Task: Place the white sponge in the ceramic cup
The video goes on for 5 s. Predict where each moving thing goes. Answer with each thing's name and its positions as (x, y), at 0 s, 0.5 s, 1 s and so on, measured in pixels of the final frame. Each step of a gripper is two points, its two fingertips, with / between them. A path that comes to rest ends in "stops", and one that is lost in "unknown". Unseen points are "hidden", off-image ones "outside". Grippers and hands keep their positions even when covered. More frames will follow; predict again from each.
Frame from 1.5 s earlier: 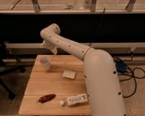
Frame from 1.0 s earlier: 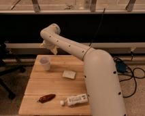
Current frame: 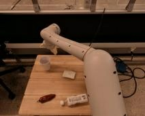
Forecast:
robot's right gripper: (55, 55)/(42, 49) (57, 57)/(44, 50) (59, 58)/(46, 52) (61, 60)/(48, 54) (62, 62)/(49, 55) (64, 64)/(52, 57) (67, 65)/(55, 58) (69, 66)/(57, 58) (71, 67)/(59, 59) (72, 67)/(60, 60) (73, 68)/(61, 60)

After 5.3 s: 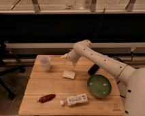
white sponge: (69, 75) (69, 75) (69, 75) (69, 75) (69, 75) (69, 75) (69, 75) (68, 74) (67, 72) (65, 71) (64, 70)
robot's right gripper: (73, 68)/(61, 60) (73, 69)/(62, 61) (74, 69)/(62, 62) (74, 70)/(62, 63) (73, 72)/(61, 65) (73, 74)/(61, 68) (74, 75)/(61, 71) (74, 76)/(61, 73) (72, 77)/(63, 75) (69, 76)/(67, 75) (68, 75)/(67, 75)

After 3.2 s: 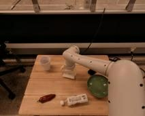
white sponge: (69, 75) (68, 73) (66, 72) (65, 71) (63, 69) (62, 68) (61, 66) (59, 65) (58, 64) (56, 62) (55, 61)
robot's right gripper: (74, 76)/(61, 72) (74, 77)/(61, 74) (71, 77)/(65, 75) (68, 75)/(67, 75) (68, 74)/(67, 74) (68, 72)/(67, 72) (68, 70)/(67, 70) (66, 67)/(66, 67) (63, 64)/(62, 64) (59, 63)/(58, 63) (56, 63)/(56, 62)

